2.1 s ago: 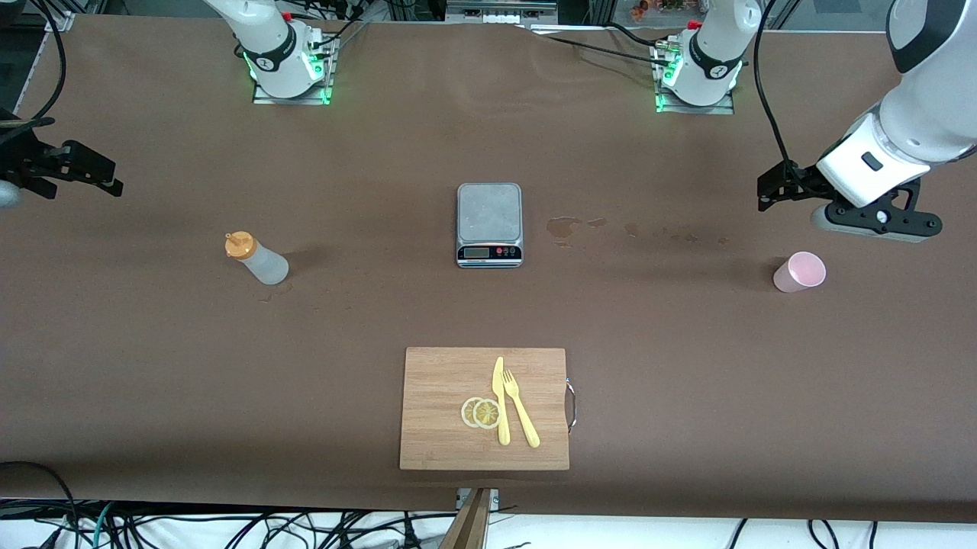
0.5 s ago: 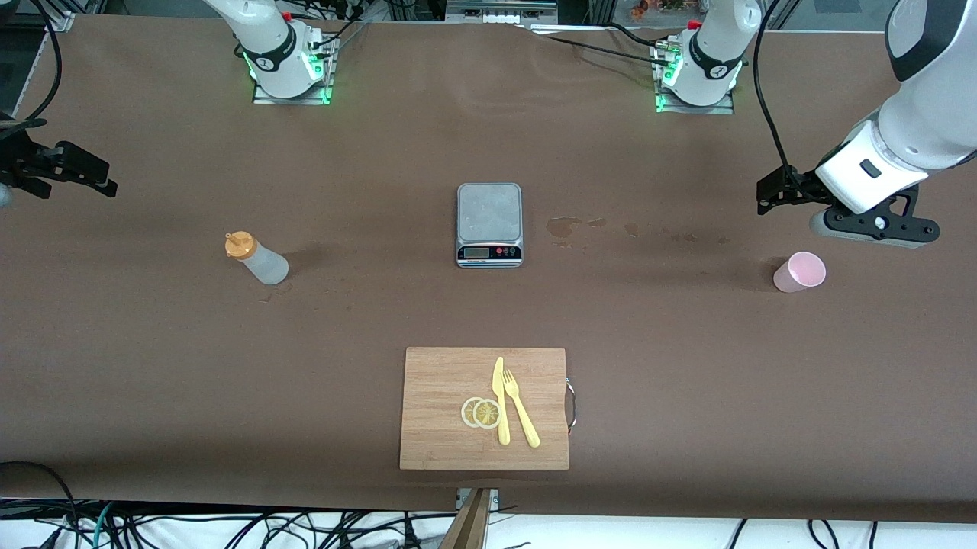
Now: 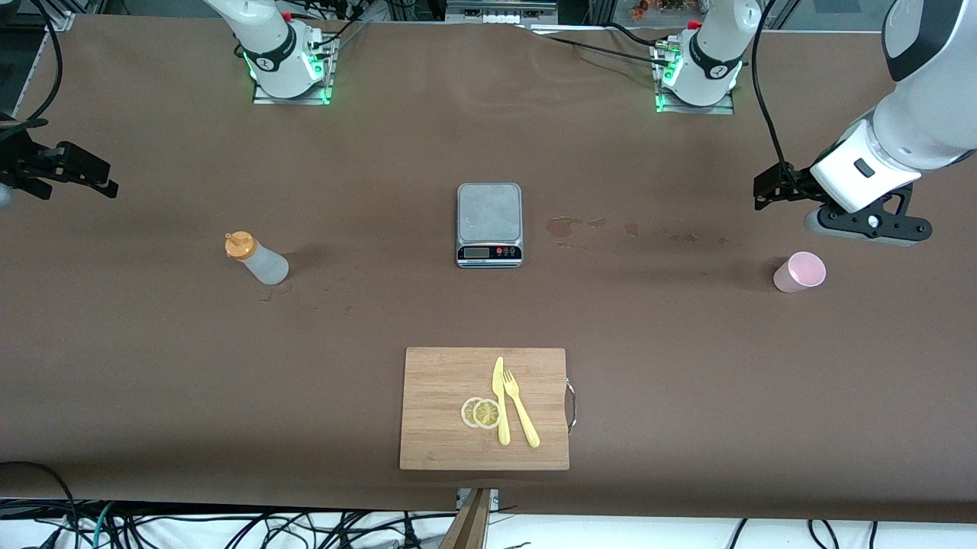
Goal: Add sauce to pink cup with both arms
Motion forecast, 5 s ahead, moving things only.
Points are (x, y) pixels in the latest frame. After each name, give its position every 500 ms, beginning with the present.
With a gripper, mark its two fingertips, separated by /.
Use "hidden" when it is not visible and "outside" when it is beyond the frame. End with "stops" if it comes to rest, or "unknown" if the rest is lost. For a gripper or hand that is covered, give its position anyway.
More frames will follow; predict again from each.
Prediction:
pink cup: (800, 271) (800, 271) (800, 271) (800, 271) (800, 271) (800, 271) (800, 273) (791, 281) (733, 274) (636, 247) (538, 212)
robot's left gripper: (760, 202)/(819, 210) (764, 197)/(823, 205) (797, 211)/(852, 228) (816, 251)/(859, 276) (824, 270)/(863, 296) (808, 267)/(843, 291) (816, 274)/(831, 285) (820, 282)/(821, 283) (756, 284)/(757, 285) (659, 253)/(661, 254) (548, 207)/(549, 207)

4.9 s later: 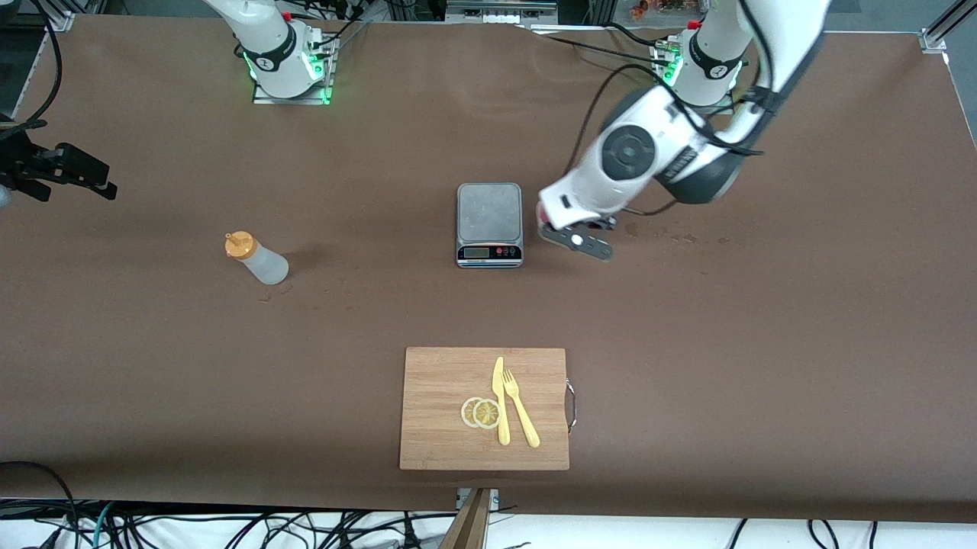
pink cup: (553, 215) (502, 204) (492, 205) stops
robot's left gripper: (570, 215)/(572, 215) (517, 203)/(519, 203) (510, 203)/(512, 203) (503, 203)/(510, 204) (496, 192)/(533, 197) (533, 180)/(583, 182) (664, 233)/(720, 233) (752, 228)/(813, 235) (816, 187)/(878, 194) (806, 173)/(868, 181) (818, 192)/(881, 199)
robot's right gripper: (49, 195)/(111, 194) (49, 196)/(110, 195) (49, 196)/(110, 195) (48, 197)/(110, 196) (48, 199)/(109, 198) (57, 215)/(118, 195) (84, 246)/(124, 207) (122, 272)/(143, 226) (169, 283)/(176, 238) (213, 274)/(214, 233) (238, 271)/(238, 232)

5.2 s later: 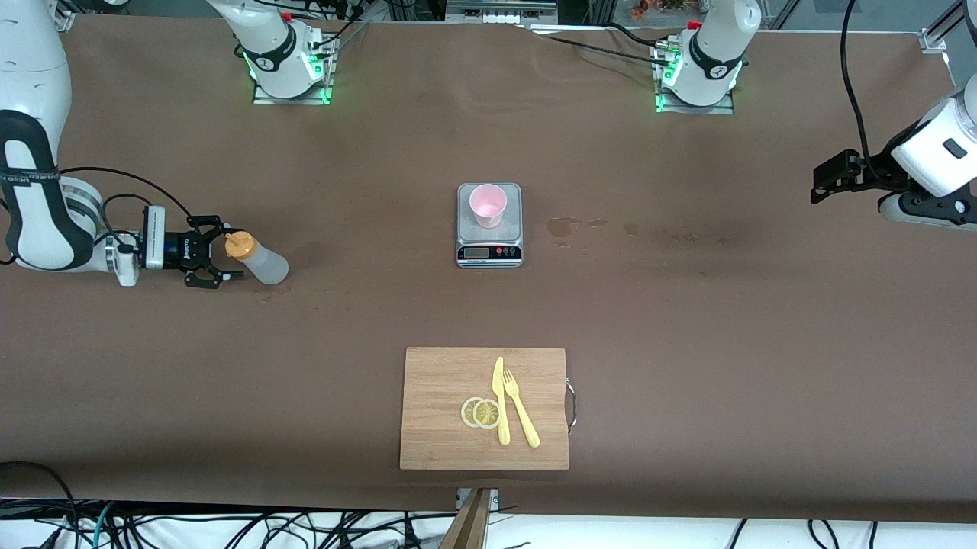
sauce bottle with orange cap: (258, 259) (258, 259) (258, 260) (262, 269) (272, 266) (290, 243) (327, 215) (363, 188) (379, 174) (395, 167) (409, 164)
robot's left gripper: (816, 195)/(878, 203) (820, 192)/(883, 199) (827, 192)/(892, 199) (847, 193)/(912, 197) stops
robot's right gripper: (243, 272)/(243, 234) (260, 280)/(261, 241) (270, 272)/(270, 250) (275, 277)/(275, 261) (284, 276)/(284, 259) (298, 254)/(299, 236) (329, 226)/(333, 208) (363, 199)/(369, 183) (375, 185)/(383, 169) (388, 182)/(395, 166) (404, 172)/(411, 157)

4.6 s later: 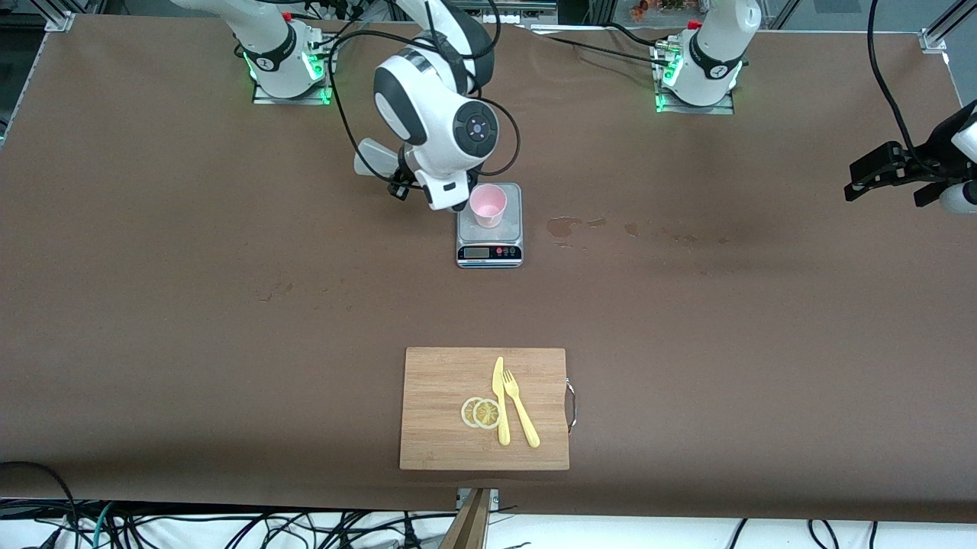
sauce bottle with orange cap: (400, 166) (412, 163) (420, 162) (424, 164) (424, 165) (424, 165) (426, 167) (426, 168) (391, 180) (347, 196) (298, 210)
robot's left gripper: (850, 193)/(915, 196) (852, 193)/(917, 196) (861, 191)/(928, 195) stops
robot's right gripper: (393, 180)/(400, 165) (406, 171)/(413, 156) (415, 172)/(421, 157) (415, 174)/(422, 159) (416, 174)/(423, 159) (417, 174)/(423, 160) (418, 178)/(425, 163) (418, 177)/(424, 164) (416, 180)/(422, 167) (371, 196)/(379, 181) (296, 214)/(303, 197)

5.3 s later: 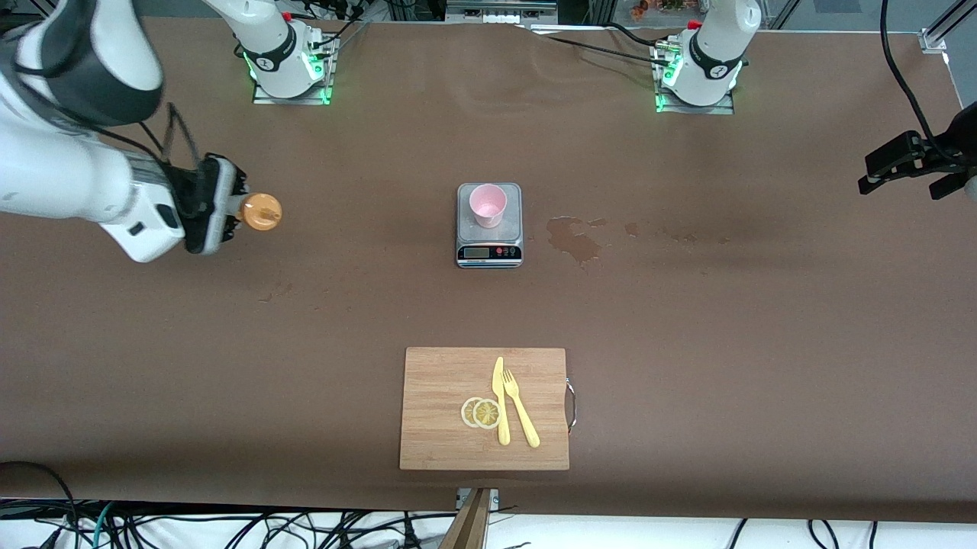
sauce bottle with orange cap: (243, 210) (194, 219) (202, 240) (234, 253) (248, 259) (256, 258) stops
robot's left gripper: (863, 186)/(930, 190) (834, 182)/(898, 190) (822, 180)/(886, 191) (825, 180)/(889, 192) (824, 183)/(888, 195) stops
robot's right gripper: (250, 219)/(254, 200) (205, 227)/(205, 209) (216, 247)/(215, 232) (249, 260)/(249, 246) (263, 266)/(263, 250) (248, 278)/(250, 241) (216, 270)/(217, 231) (140, 243)/(140, 198) (86, 218)/(96, 168) (60, 216)/(93, 173) (60, 203)/(110, 178)

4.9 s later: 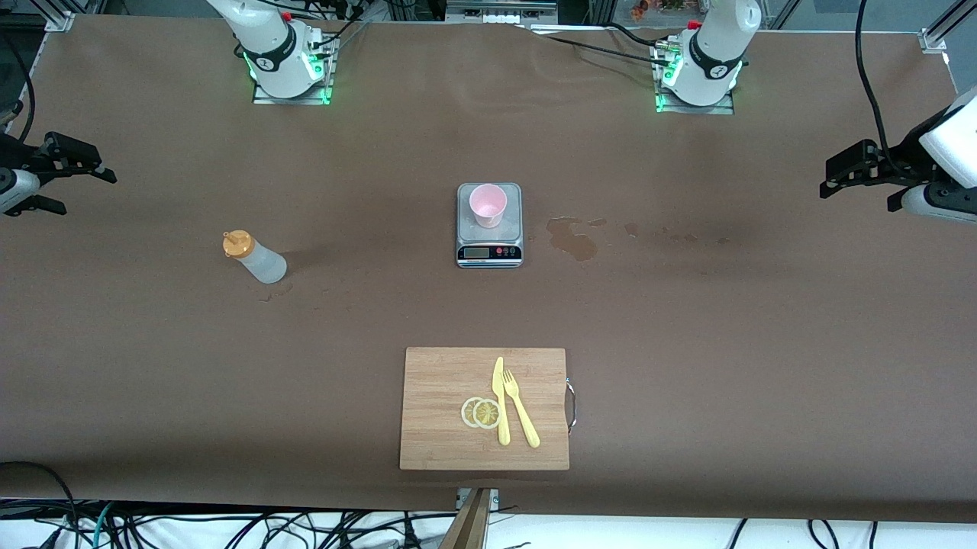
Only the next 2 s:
robot's right gripper: (65, 208)/(111, 179) (50, 182)/(111, 170) (47, 164)/(110, 162) (52, 170)/(110, 171) (60, 174)/(124, 173)

